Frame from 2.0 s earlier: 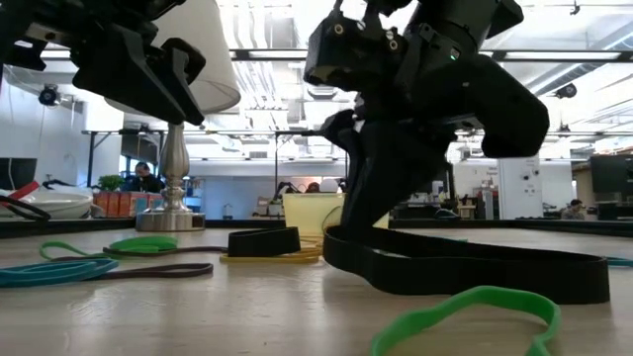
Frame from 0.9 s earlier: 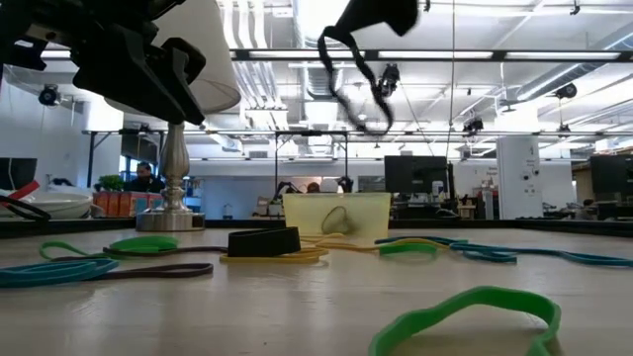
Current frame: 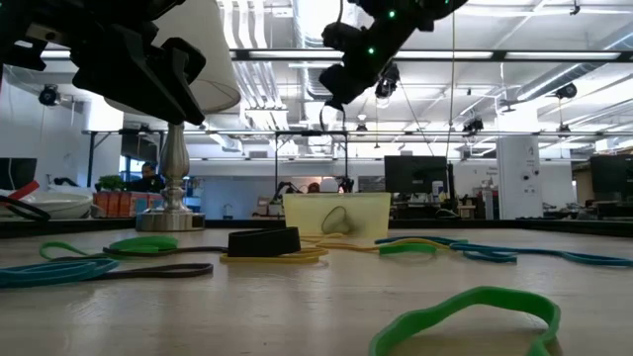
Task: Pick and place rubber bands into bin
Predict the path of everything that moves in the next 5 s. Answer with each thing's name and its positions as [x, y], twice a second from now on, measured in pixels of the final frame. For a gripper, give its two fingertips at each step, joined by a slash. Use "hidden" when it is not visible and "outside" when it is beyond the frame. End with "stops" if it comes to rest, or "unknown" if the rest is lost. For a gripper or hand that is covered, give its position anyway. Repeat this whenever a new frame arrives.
long black rubber band: [333, 138] [333, 166] [326, 184] [328, 210] [331, 223] stops
green rubber band: [143, 244] [143, 244] [143, 244] [143, 244] [143, 244] [143, 244] [144, 244] [147, 244] [154, 240] [179, 217] [230, 169]
robot's left gripper: [198, 120]/[182, 120] [198, 120]/[183, 120] [199, 120]/[184, 120] [199, 120]/[184, 120] [188, 141]/[173, 142] [141, 195]/[124, 196] [130, 230]/[111, 233] [132, 257]/[112, 262] [128, 247]/[127, 247] [176, 207]/[176, 207] [237, 156]/[237, 156]
robot's right gripper: [334, 106]/[335, 106] [332, 138]/[332, 138] [329, 161]/[329, 160] [319, 166]/[324, 165] [313, 143]/[316, 146] [333, 102]/[327, 109] [404, 39]/[390, 48] [422, 1]/[407, 12] [421, 4]/[406, 14] [410, 27]/[399, 35] [403, 14]/[397, 18]

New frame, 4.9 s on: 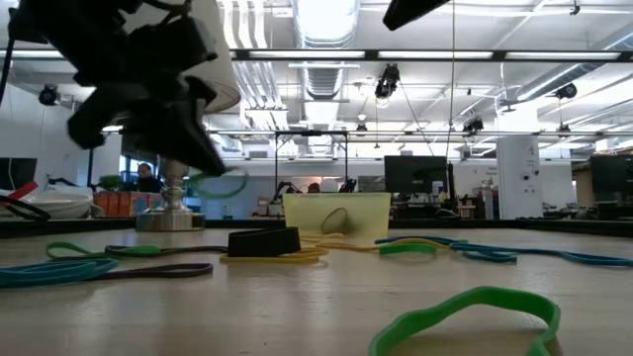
green rubber band: [218, 183] [271, 127] [299, 135] [333, 148] [333, 181] [324, 208] [324, 225] stops
robot's left gripper: [223, 170]/[223, 170] [280, 117]/[280, 117] [300, 126]/[300, 126] [343, 138]/[343, 138] [340, 170]/[340, 170] [332, 182]/[332, 182] [332, 185]/[334, 186] [324, 171]/[328, 175] [288, 130]/[288, 132] [216, 139]/[208, 140] [205, 137]/[197, 136]
robot's right gripper: [400, 19]/[393, 24] outside outside outside outside outside outside outside [424, 60]/[422, 59] [426, 159]/[422, 158] [416, 192]/[412, 190]

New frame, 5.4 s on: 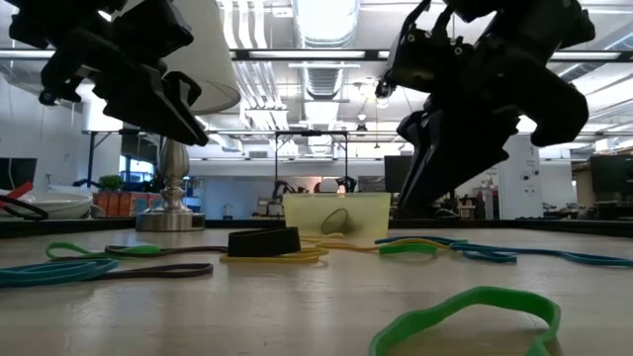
green rubber band: [408, 248] [407, 248] [406, 248] [405, 248] [389, 225] [341, 160] [324, 130] [329, 145] [334, 160] [336, 180] [337, 202]
robot's right gripper: [408, 211]/[404, 210] [419, 255]/[411, 250] [419, 257]/[413, 255] [421, 259]/[420, 259] [393, 226]/[393, 226] [334, 155]/[334, 155] [318, 132]/[318, 132] [323, 152]/[323, 152] [323, 161]/[323, 161] [318, 183]/[318, 183] [317, 183]/[320, 182]

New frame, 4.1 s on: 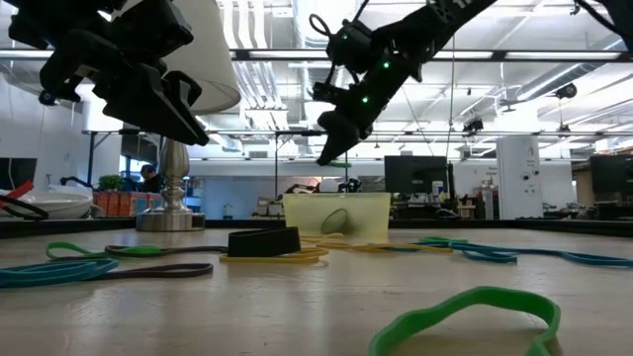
green rubber band: [335, 163] [336, 185] [337, 206] [338, 227] stops
thin green rubber band: [102, 251] [102, 251] [102, 251] [102, 251] [102, 251] [102, 251] [102, 251] [102, 249] [103, 246] [104, 243] [119, 210]
robot's left gripper: [204, 141]/[195, 141] [204, 141]/[195, 141] [204, 141]/[195, 141] [187, 152]/[175, 150] [132, 189]/[117, 184] [92, 202]/[76, 196] [80, 243]/[62, 240] [80, 258]/[62, 258] [64, 263]/[62, 263] [78, 241]/[78, 241] [57, 223]/[57, 223]
robot's right gripper: [320, 165]/[320, 165] [319, 187]/[319, 187] [317, 183]/[320, 181] [319, 166]/[321, 167] [323, 145]/[321, 146] [331, 128]/[326, 130] [338, 126]/[332, 129] stops

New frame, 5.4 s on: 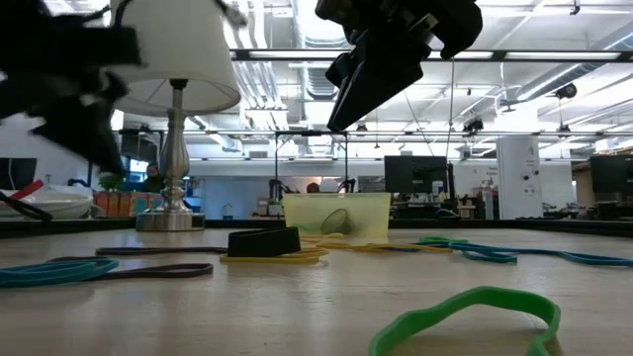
thin green rubber band: [133, 180] [197, 137] [257, 123] [308, 118] [335, 171] [327, 187] [317, 206] [312, 225] stops
robot's left gripper: [126, 172]/[126, 172] [195, 118]/[195, 118] [271, 112]/[271, 112] [302, 113]/[302, 113] [326, 162]/[326, 162] [317, 176]/[317, 176] [312, 180]/[315, 183] [313, 180]/[318, 184] [310, 160]/[314, 163] [256, 152]/[254, 154] [200, 149]/[189, 150]
robot's right gripper: [338, 127]/[334, 129] [360, 98]/[356, 99] [415, 54]/[411, 54] [462, 22]/[458, 24] [470, 26]/[465, 29] [470, 26]/[465, 29] [469, 26]/[464, 28] [470, 31]/[465, 33] [472, 42]/[467, 45] [459, 88]/[455, 89] [387, 70]/[381, 71]

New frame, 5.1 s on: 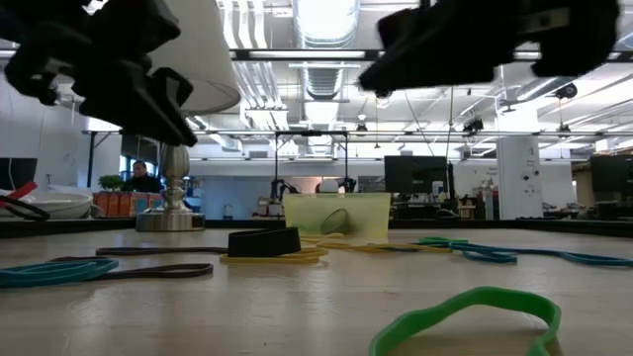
short wide black rubber band: [264, 242] [265, 243] [265, 243] [266, 243] [269, 236] [276, 218] [283, 199] [298, 181] [319, 164] [337, 155] [344, 173]
robot's left gripper: [192, 143]/[180, 143] [172, 150]/[160, 150] [169, 147]/[157, 146] [169, 148]/[157, 148] [169, 148]/[157, 148] [171, 147]/[158, 147] [168, 152]/[155, 152] [170, 150]/[157, 150] [172, 148]/[159, 148] stops
robot's right gripper: [364, 89]/[357, 90] [282, 223]/[277, 220] [274, 237]/[269, 233] [274, 235]/[269, 231] [272, 231]/[268, 227] [282, 258]/[279, 253] [282, 231]/[281, 230] [312, 132]/[312, 132] [325, 131]/[325, 131] [336, 156]/[336, 156] [341, 177]/[341, 177]

